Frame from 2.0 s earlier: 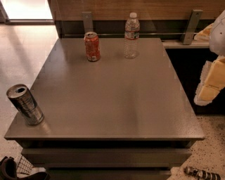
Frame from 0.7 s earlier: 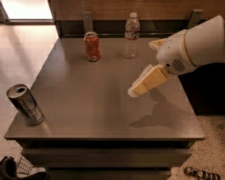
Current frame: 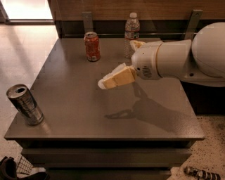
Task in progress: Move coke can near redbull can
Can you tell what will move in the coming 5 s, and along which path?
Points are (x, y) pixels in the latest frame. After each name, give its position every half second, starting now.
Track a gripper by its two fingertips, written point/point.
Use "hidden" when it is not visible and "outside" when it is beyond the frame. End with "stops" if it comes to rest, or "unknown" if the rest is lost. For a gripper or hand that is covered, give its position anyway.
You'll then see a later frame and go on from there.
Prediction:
robot gripper: (100, 84)/(131, 43) (100, 77)/(131, 40) (99, 70)/(131, 38) (99, 64)/(129, 36) (97, 60)/(125, 35) (94, 57)/(119, 34) (88, 54)/(110, 34) (82, 51)/(100, 34) (79, 45)/(90, 35) (80, 44)/(87, 36) (80, 43)/(86, 36)

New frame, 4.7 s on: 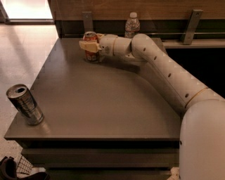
red coke can: (91, 46) (90, 46) (91, 42) (91, 39) (88, 41) (78, 58) (70, 72) (63, 84) (57, 94) (56, 95) (54, 96)
robot gripper: (81, 43)/(86, 37) (79, 42)/(85, 36) (80, 38)/(86, 32) (79, 36)/(85, 28) (75, 38)/(82, 30) (64, 56)/(70, 45) (55, 72)/(62, 58) (48, 86)/(53, 69) (42, 97)/(46, 78) (40, 99)/(44, 80) (38, 100)/(43, 80)

